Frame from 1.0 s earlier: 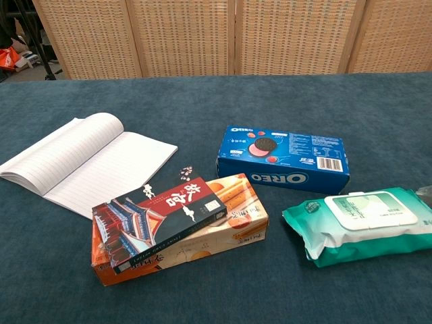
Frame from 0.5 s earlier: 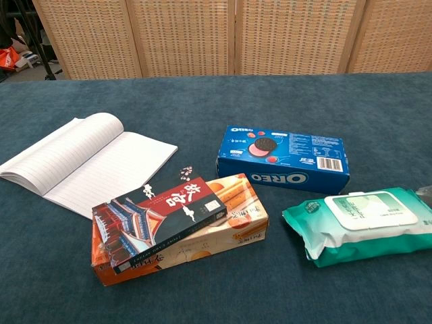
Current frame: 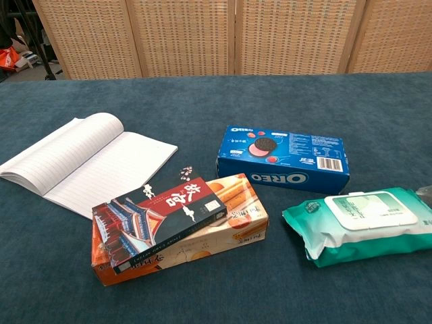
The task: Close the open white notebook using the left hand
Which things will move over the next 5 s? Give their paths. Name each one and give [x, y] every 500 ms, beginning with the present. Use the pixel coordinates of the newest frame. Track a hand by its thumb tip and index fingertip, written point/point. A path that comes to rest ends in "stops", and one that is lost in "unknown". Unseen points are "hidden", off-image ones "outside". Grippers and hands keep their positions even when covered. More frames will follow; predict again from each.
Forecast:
white lined notebook: [87, 163] [87, 163] [87, 163] [87, 163] [87, 163] [87, 163] [87, 163] [87, 163] [88, 163] [93, 158] [101, 144]
left robot hand: outside outside outside outside [0, 176]/[20, 122] [0, 178]/[39, 125] [4, 179]/[51, 125] [9, 181]/[55, 128] [12, 181]/[58, 130] [19, 172]/[61, 127] [26, 146]/[65, 113]

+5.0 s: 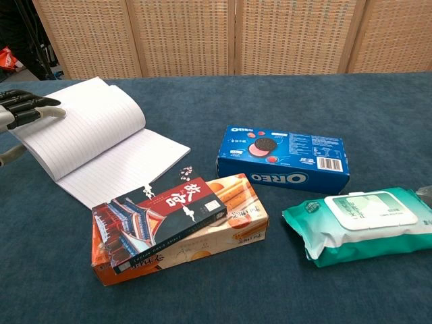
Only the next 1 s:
white lined notebook: [101, 144] [113, 134] [130, 165]
left robot hand: [26, 146]/[65, 113] [47, 123]/[79, 70] [48, 126]/[77, 59]

